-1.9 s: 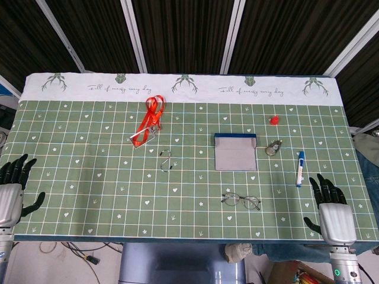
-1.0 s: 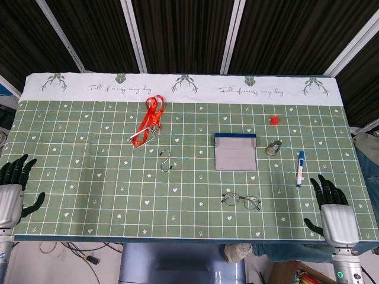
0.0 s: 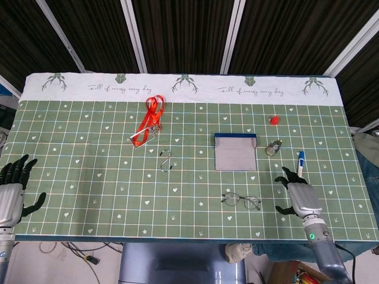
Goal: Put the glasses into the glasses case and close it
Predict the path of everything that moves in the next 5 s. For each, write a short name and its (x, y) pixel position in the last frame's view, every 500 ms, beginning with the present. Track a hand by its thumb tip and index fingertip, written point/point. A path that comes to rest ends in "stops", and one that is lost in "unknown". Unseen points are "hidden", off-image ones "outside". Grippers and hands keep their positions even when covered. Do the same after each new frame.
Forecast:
thin-framed glasses: (241, 201) (241, 201) (241, 201) (241, 201) (240, 200) (240, 199) (239, 199) (239, 190) (241, 167) (241, 156) (238, 151)
right hand: (277, 207)/(275, 180) (255, 204)/(255, 189) (242, 203)/(243, 195) (241, 201)/(242, 196) (240, 200)/(241, 196) (240, 199)/(241, 196) (239, 198)/(240, 195) (239, 192)/(239, 189) (241, 169)/(242, 166) (240, 157)/(240, 154) (237, 151)/(238, 148)

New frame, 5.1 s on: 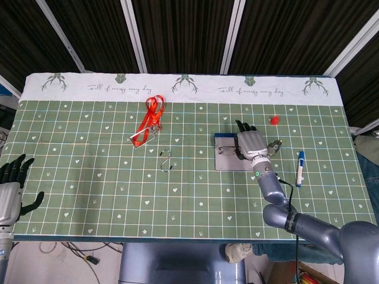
thin-framed glasses: (237, 150) (238, 146) (239, 143) stops
right hand: (236, 150)/(237, 147) (237, 146)/(237, 143) (238, 144)/(239, 140) (237, 143)/(238, 139) (238, 144)/(236, 128) (239, 149)/(235, 121) (248, 166)/(245, 140) (246, 160)/(240, 142) (243, 160)/(237, 143) (242, 159)/(236, 142) (242, 156)/(236, 139)

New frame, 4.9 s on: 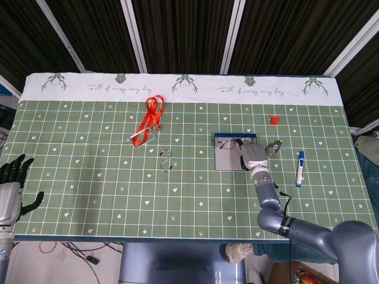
blue glasses case: (236, 152) (236, 151) (236, 151) (236, 151) (236, 151) (236, 151) (236, 151) (236, 150) (236, 147) stops
right hand: (242, 157)/(236, 140) (242, 155)/(236, 138) (242, 163)/(237, 140) (242, 173)/(238, 146) (241, 175)/(237, 153) (239, 173)/(236, 154) (238, 171)/(235, 154) (238, 170)/(235, 153) (238, 165)/(233, 153) (237, 156)/(233, 144) (236, 160)/(235, 151)

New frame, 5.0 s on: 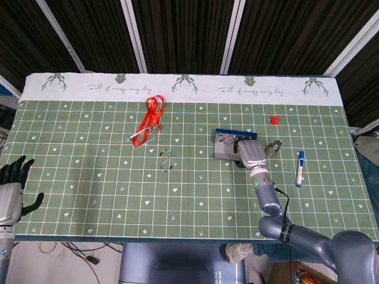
thin-framed glasses: (237, 140) (237, 141) (236, 143) (230, 149) hidden hidden hidden hidden hidden hidden hidden
blue glasses case: (235, 146) (235, 144) (234, 145) (229, 148) (226, 148) (224, 148) stops
right hand: (236, 160)/(235, 151) (236, 157)/(235, 152) (235, 156)/(235, 153) (231, 157)/(230, 152) (229, 153)/(228, 143) (227, 150)/(225, 138) (226, 147)/(224, 135) (223, 147)/(220, 126) (224, 151)/(218, 124) (226, 154)/(220, 130) (224, 153)/(220, 135)

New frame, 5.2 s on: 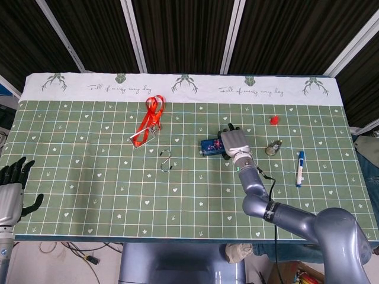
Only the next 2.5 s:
right hand: (223, 153)/(219, 137) (223, 153)/(219, 137) (230, 156)/(223, 126) (256, 171)/(249, 137) (287, 201)/(287, 164) (299, 208)/(304, 172)

